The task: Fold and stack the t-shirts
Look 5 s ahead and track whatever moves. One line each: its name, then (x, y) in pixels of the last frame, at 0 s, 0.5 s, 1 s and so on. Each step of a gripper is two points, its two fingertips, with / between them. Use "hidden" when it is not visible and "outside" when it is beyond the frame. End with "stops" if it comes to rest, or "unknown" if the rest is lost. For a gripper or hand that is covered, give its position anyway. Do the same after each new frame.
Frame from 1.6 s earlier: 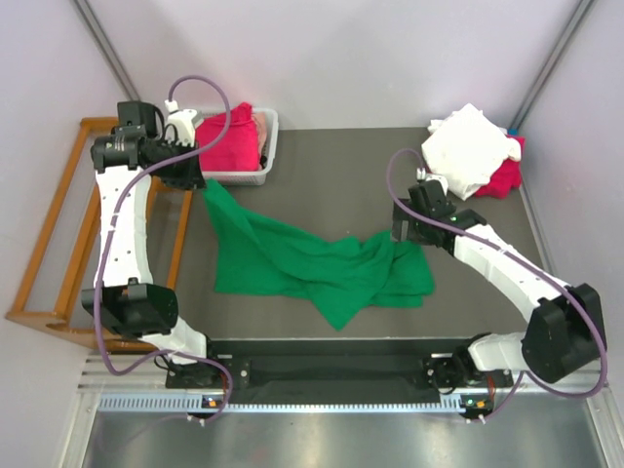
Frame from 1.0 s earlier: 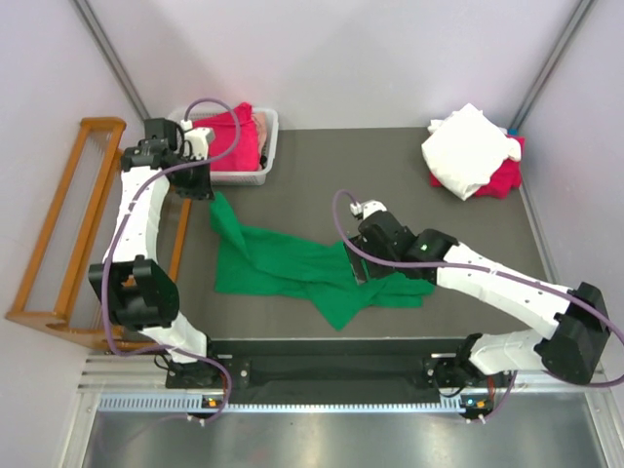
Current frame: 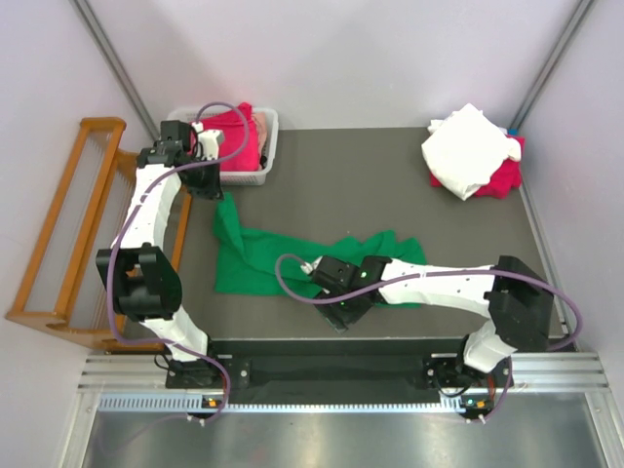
green t-shirt: (315, 269) (315, 269) (315, 269) (315, 269) (315, 269) (315, 269) (315, 269) (315, 267) (311, 252) (313, 214) (354, 183)
robot's left gripper: (221, 199)/(221, 199) (220, 198)/(221, 198) (219, 197)/(220, 197) (219, 197)/(220, 197) (219, 197)/(220, 197) (219, 197)/(220, 197) (219, 197)/(220, 197) (219, 197)/(220, 197) (213, 176)/(213, 176) (188, 130)/(189, 130) (125, 114)/(126, 114)
robot's right gripper: (337, 329)/(353, 314) (330, 326)/(344, 310) (333, 317)/(338, 310) (334, 318)/(343, 308) (336, 328)/(345, 318) (337, 330)/(344, 321) (335, 326)/(337, 323) (336, 317)/(336, 317) (362, 195)/(362, 195) (441, 153)/(441, 153) (571, 99)/(571, 99)

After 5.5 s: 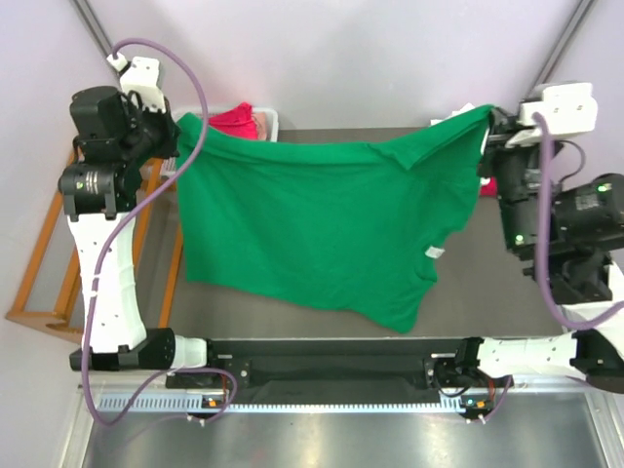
green t-shirt: (325, 220) (356, 173) (322, 191) (319, 173) (319, 162) (331, 186) (342, 210) (343, 176) (310, 220) (287, 274) (285, 261)
robot's left gripper: (175, 128)/(175, 128) (148, 110)/(148, 110) (153, 145)/(154, 145) (184, 134)/(185, 134) (154, 113)/(155, 114) (135, 144)/(136, 144) (192, 169)/(192, 169) (143, 111)/(143, 111) (110, 145)/(111, 145) (99, 142)/(100, 142) (100, 147)/(101, 147)
robot's right gripper: (494, 107)/(494, 107) (525, 107)/(525, 107) (559, 101)/(559, 101) (475, 64)/(475, 64) (475, 66)/(475, 66) (487, 87)/(487, 87) (506, 76)/(506, 76) (539, 105)/(539, 105) (444, 105)/(444, 105) (480, 235)/(480, 235) (421, 105)/(421, 105)

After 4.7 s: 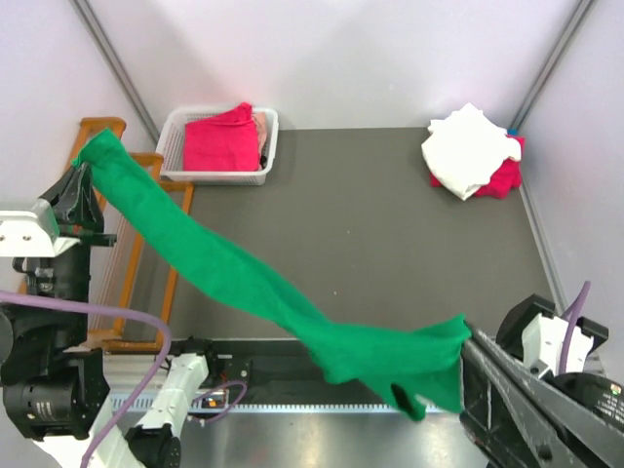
green t-shirt: (280, 296) (290, 227) (333, 165) (294, 196) (313, 216) (335, 236) (340, 244) (339, 249) stops
robot's left gripper: (82, 153)/(83, 153) (138, 144)/(139, 144) (158, 145)/(159, 145) (107, 146)/(108, 147) (157, 169)/(157, 169) (201, 190)/(202, 190) (213, 204)/(213, 204) (218, 190)/(218, 191) (197, 167)/(229, 179) (227, 215)/(254, 234) (230, 241)/(254, 259)
robot's right gripper: (488, 326)/(488, 326) (522, 68)/(522, 68) (518, 104)/(518, 104) (461, 100)/(461, 100) (511, 66)/(511, 66) (491, 140)/(491, 140) (458, 161)/(458, 161) (454, 134)/(454, 134) (431, 144)/(464, 139) (371, 226)/(407, 215) (367, 272)/(401, 263)

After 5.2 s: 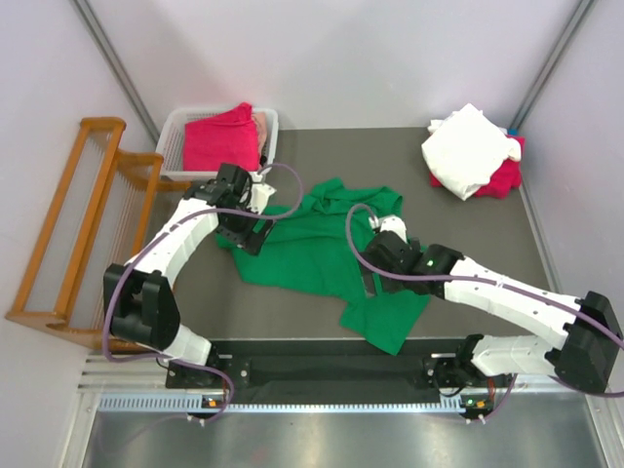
green t-shirt: (338, 254) (338, 254) (338, 254) (338, 254) (336, 254) (331, 258) (326, 262) stops
robot's left gripper: (232, 237)/(257, 254) (234, 252)/(258, 268) (233, 250)/(256, 267) (233, 252)/(255, 268) (245, 269)/(245, 269) (243, 275)/(243, 275) (234, 299)/(234, 300) (228, 302)/(231, 310) (228, 250)/(236, 259) (231, 257)/(239, 265) (228, 253)/(235, 262)
robot's right gripper: (369, 286)/(402, 276) (367, 298)/(400, 289) (366, 293)/(398, 285) (368, 285)/(401, 281) (371, 283)/(401, 280) (376, 296)/(404, 292) (383, 295)/(412, 292) (388, 304)/(415, 302) (388, 273)/(417, 272) (396, 291)/(418, 289) (396, 301)/(413, 302)

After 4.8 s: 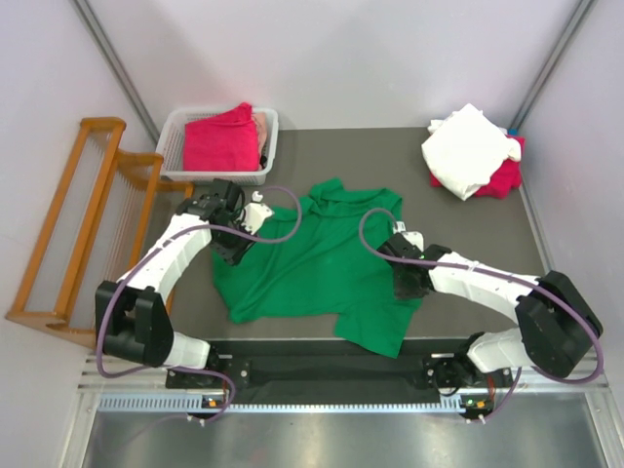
green t-shirt: (323, 264) (324, 265) (325, 266) (327, 267) (327, 268) (332, 271) (339, 275) stops
robot's left gripper: (229, 255)/(237, 264) (227, 253)/(235, 262) (222, 250)/(230, 259) (223, 250)/(230, 259) (220, 248)/(228, 257) (213, 246)/(222, 256) (207, 245)/(216, 255) (218, 240)/(226, 248) (230, 225)/(238, 231) (227, 205)/(236, 209) (229, 213)/(237, 216)
robot's right gripper: (401, 295)/(407, 295) (396, 303)/(412, 304) (405, 311)/(433, 317) (359, 267)/(385, 265) (354, 271)/(379, 269) (376, 279)/(403, 283) (408, 293)/(437, 299) (375, 240)/(401, 241) (360, 210)/(383, 210) (347, 181)/(369, 182) (348, 193)/(367, 194)

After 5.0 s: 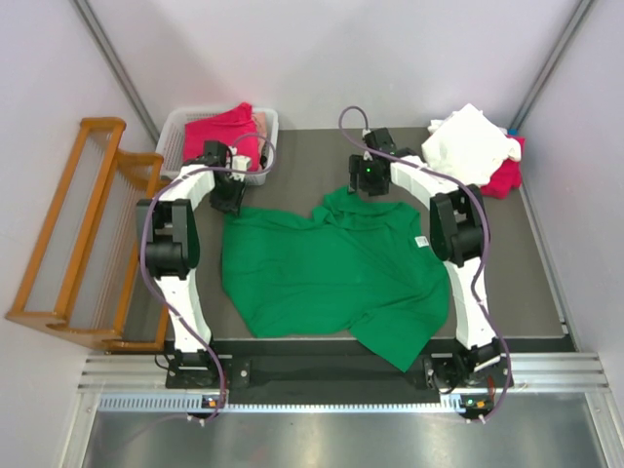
green t-shirt: (339, 275) (339, 275) (339, 275) (339, 275) (340, 270) (340, 265) (339, 263) (339, 258) (337, 259) (335, 261) (335, 264)
robot's left gripper: (229, 213)/(237, 216) (229, 213)/(237, 216) (229, 214)/(237, 216) (229, 214)/(236, 216) (229, 219)/(236, 222) (230, 218)/(230, 218) (226, 209)/(226, 209) (227, 203)/(227, 203) (225, 186)/(225, 186) (229, 201)/(229, 201) (228, 192)/(228, 192)
robot's right gripper: (349, 192)/(367, 194) (344, 189)/(362, 190) (345, 193)/(354, 193) (350, 195)/(350, 195) (379, 175)/(379, 175) (395, 151)/(395, 151) (396, 159)/(396, 159) (404, 130)/(404, 130) (413, 138)/(413, 138) (411, 170)/(411, 170) (401, 183)/(401, 183)

